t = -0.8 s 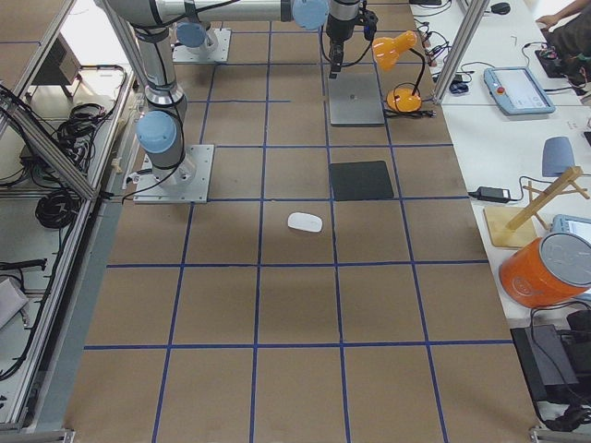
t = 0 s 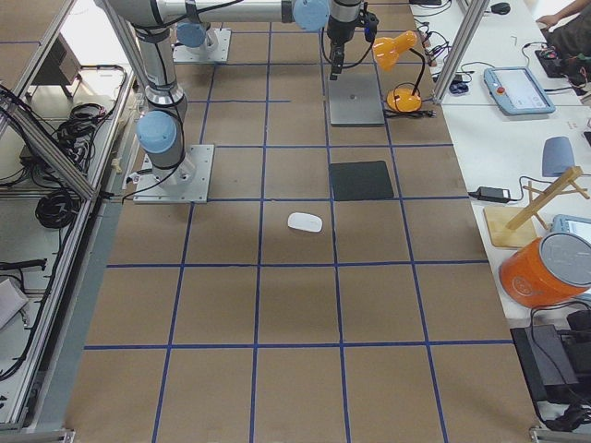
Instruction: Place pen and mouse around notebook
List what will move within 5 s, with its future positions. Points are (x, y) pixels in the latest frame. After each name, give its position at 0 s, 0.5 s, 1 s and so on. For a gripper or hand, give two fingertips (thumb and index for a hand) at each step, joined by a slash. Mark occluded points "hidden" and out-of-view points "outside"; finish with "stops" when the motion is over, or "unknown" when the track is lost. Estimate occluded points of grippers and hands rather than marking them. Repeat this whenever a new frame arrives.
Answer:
white computer mouse: (305, 222) (305, 222) (305, 222) (305, 222) (305, 222) (305, 222) (305, 222) (309, 219) (327, 206) (345, 193) (360, 183)
pink pen: hidden hidden (296, 17) (296, 17) (297, 17) (299, 20) (301, 23) (303, 31) (303, 56) (304, 81) (305, 94)
right gripper: (333, 80)/(333, 73) (336, 101)/(335, 93) (338, 121)/(337, 112) (330, 166)/(330, 157) (319, 217)/(319, 207) (314, 224)/(315, 213) (309, 230)/(310, 219) (310, 232)/(311, 220) (328, 217)/(329, 205) (347, 202)/(346, 191) (362, 192)/(361, 181)
left gripper: outside outside outside outside (307, 20)/(307, 15) (308, 22)/(307, 17) (310, 23)/(308, 19) (311, 30)/(308, 27) (310, 54)/(306, 52) (309, 78)/(304, 77) (308, 95)/(302, 94)

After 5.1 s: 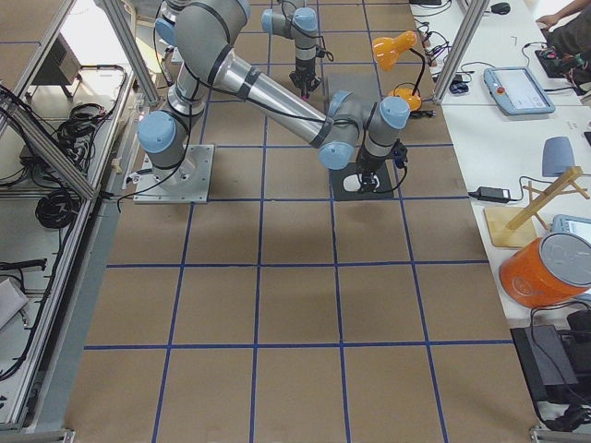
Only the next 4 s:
right gripper: (364, 191)/(363, 180) (366, 185)/(365, 175) (371, 182)/(370, 172) (371, 186)/(370, 174) (371, 186)/(370, 174) (356, 152)/(356, 141) (337, 108)/(337, 99) (322, 75)/(322, 68) (322, 77)/(323, 70)
left gripper: (308, 96)/(302, 95) (310, 95)/(299, 92) (311, 85)/(297, 73) (311, 35)/(303, 22) outside outside outside outside outside
human hand: (545, 27)/(537, 21) (545, 27)/(537, 21) (545, 27)/(537, 21) (545, 27)/(537, 21) (562, 19)/(555, 13) outside outside outside outside

